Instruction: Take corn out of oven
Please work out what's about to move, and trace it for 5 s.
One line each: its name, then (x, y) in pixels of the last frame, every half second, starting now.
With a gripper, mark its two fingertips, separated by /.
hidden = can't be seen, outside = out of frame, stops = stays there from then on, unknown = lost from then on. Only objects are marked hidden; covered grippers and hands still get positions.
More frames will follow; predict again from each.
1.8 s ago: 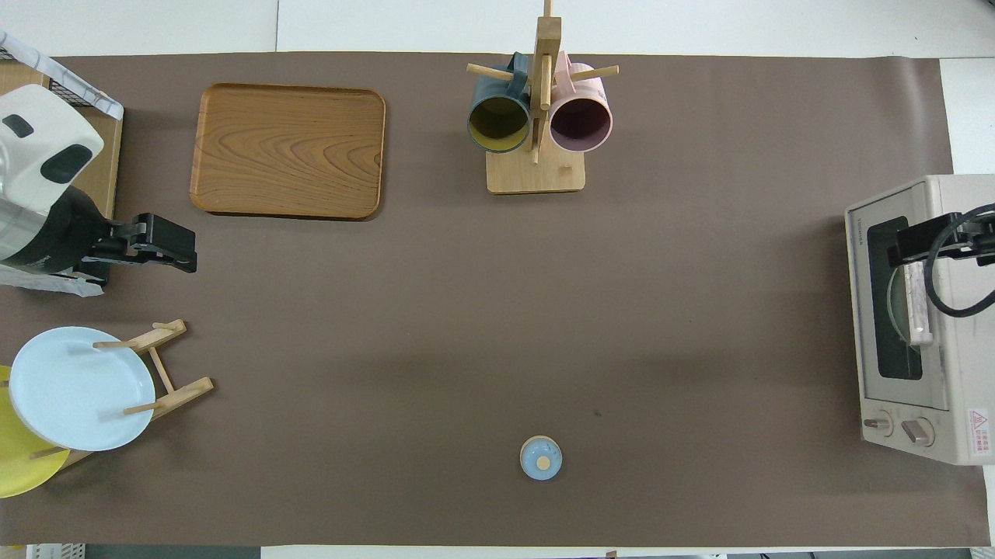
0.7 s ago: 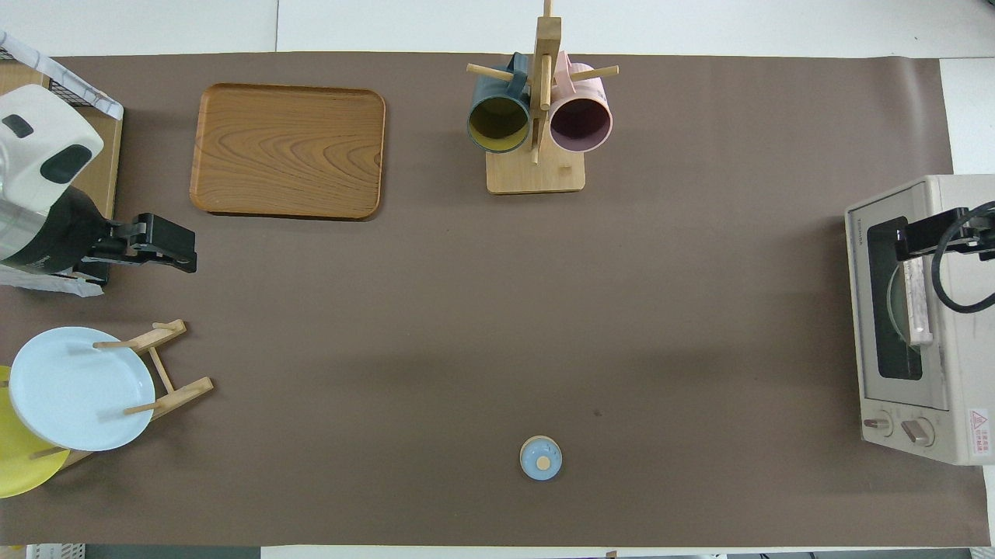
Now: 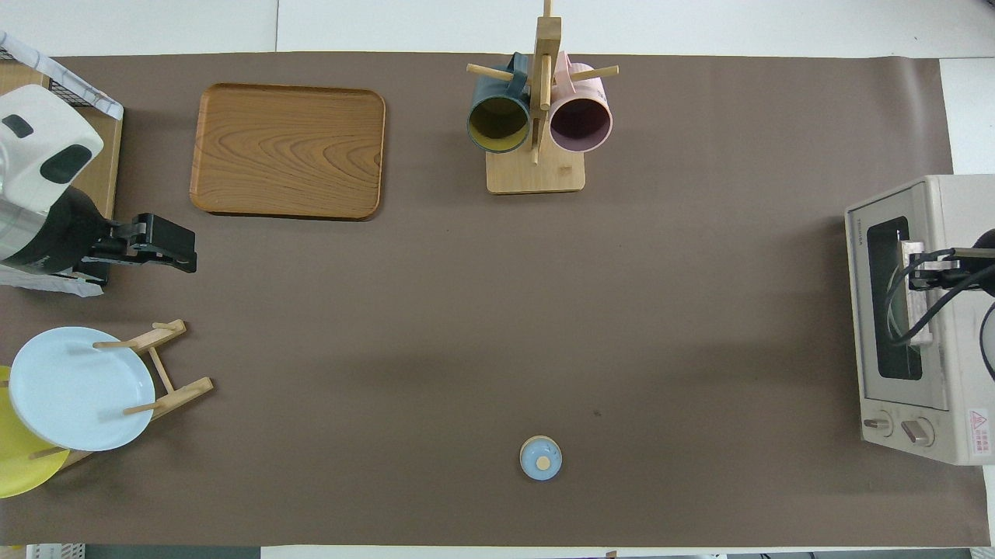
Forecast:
toaster oven door with glass window: (897, 295) (897, 295) (897, 295) (881, 296) (863, 297) (829, 299) (813, 302) stops
robot's right gripper: (915, 283)/(915, 283) (931, 299)/(931, 299) (925, 299)/(925, 299) (911, 296)/(911, 296) (834, 281)/(834, 281) (768, 269)/(767, 269) (747, 268)/(747, 268) (732, 261)/(724, 260) (814, 282)/(775, 277) (841, 295)/(805, 290) (823, 301)/(819, 301)

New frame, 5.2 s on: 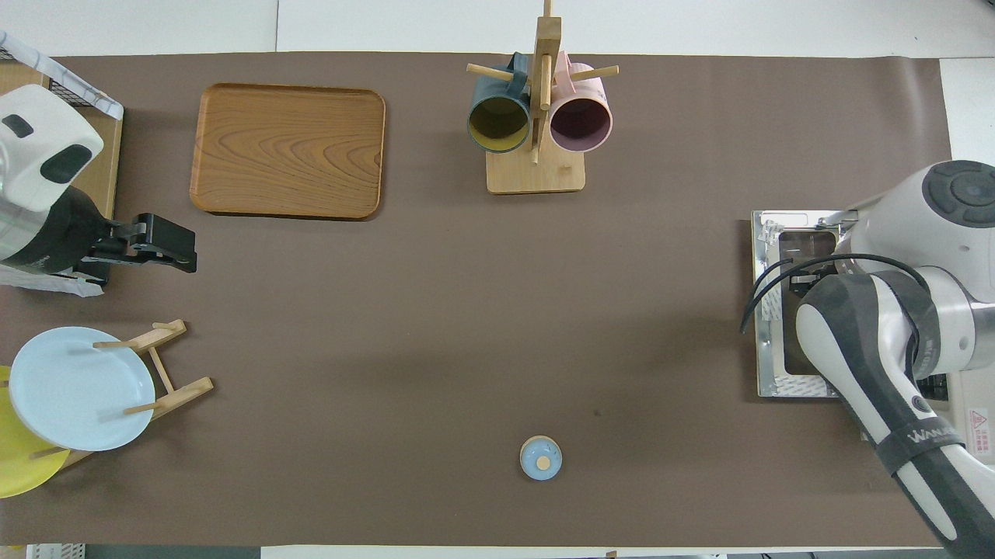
toaster oven door with glass window: (807, 303) (807, 303) (807, 303) (807, 303) (807, 303) (807, 303) (807, 303) (807, 303) (809, 303) (831, 300) (877, 296)
pale green plate: hidden (927, 261) (639, 274) (542, 293) (525, 298) stops
yellow corn cob: hidden hidden (609, 281) (561, 297) (533, 303) (532, 303) (532, 303) (532, 303) hidden (532, 303) (534, 303)
robot's left gripper: (186, 259)/(101, 266) (186, 259)/(101, 267) (186, 259)/(101, 267) (186, 259)/(101, 267) (183, 258)/(98, 266) (191, 263)/(107, 270) (362, 278)/(288, 287) (508, 299)/(447, 301) (571, 301)/(513, 304) (566, 302)/(511, 305) (550, 301)/(515, 303)
robot's right gripper: (820, 300)/(818, 299) (734, 256)/(733, 256) (552, 256)/(551, 256) (478, 280)/(477, 280) (503, 269)/(471, 259) (633, 256)/(629, 256) (718, 284)/(718, 284) (745, 300)/(745, 300) (751, 299)/(751, 299) (851, 293)/(851, 293) (916, 299)/(915, 299)

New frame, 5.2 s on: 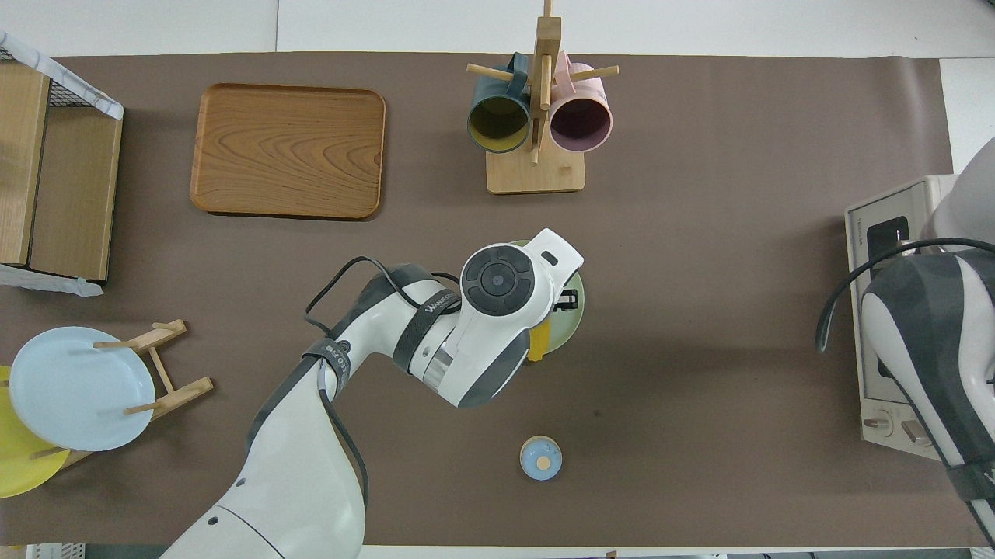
yellow corn cob: (535, 303) (454, 256) (309, 165) (278, 132) (279, 136) stops
robot's left gripper: (547, 301)/(516, 303) (463, 240)/(429, 246) (291, 158)/(256, 161) (292, 129)/(262, 133) (293, 135)/(263, 138) (295, 128)/(241, 131) (232, 146)/(165, 148) (153, 222)/(68, 229) (166, 269)/(81, 279) stops
robot's right gripper: (924, 303)/(923, 303) (917, 290)/(892, 289) (962, 270)/(880, 267) (939, 253)/(856, 254) (945, 263)/(860, 265) (965, 256)/(879, 254) stops

